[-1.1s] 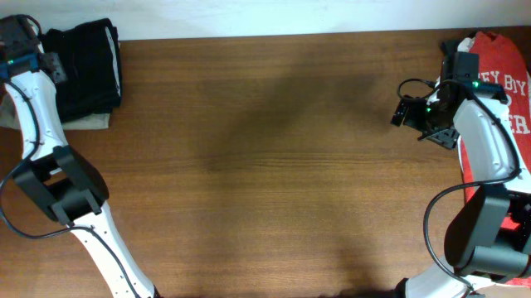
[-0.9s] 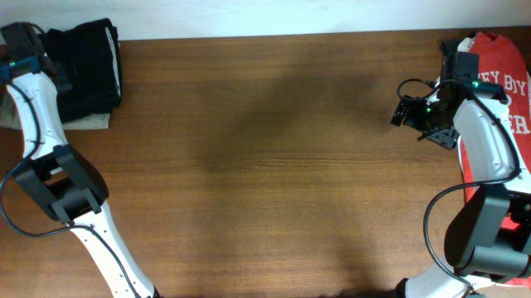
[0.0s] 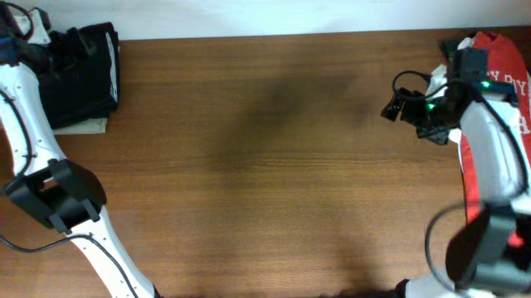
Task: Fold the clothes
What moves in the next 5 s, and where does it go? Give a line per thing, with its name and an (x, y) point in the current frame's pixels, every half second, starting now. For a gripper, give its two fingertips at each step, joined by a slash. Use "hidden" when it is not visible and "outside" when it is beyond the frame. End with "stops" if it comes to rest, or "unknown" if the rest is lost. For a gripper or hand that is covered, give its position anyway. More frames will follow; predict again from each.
robot's left gripper: (64, 66)/(95, 46) (80, 64)/(108, 44) (80, 64)/(108, 44) (80, 63)/(108, 44) (80, 63)/(108, 44) (80, 63)/(108, 44) (85, 62)/(113, 43) (189, 99)/(224, 92) (179, 138)/(221, 144) (132, 182)/(177, 182) (123, 192)/(168, 187)
robot's right gripper: (383, 114)/(417, 131) (411, 184)/(463, 194) (408, 177)/(461, 179) (385, 173)/(424, 176) (386, 173)/(423, 180) (375, 178)/(416, 180) stops

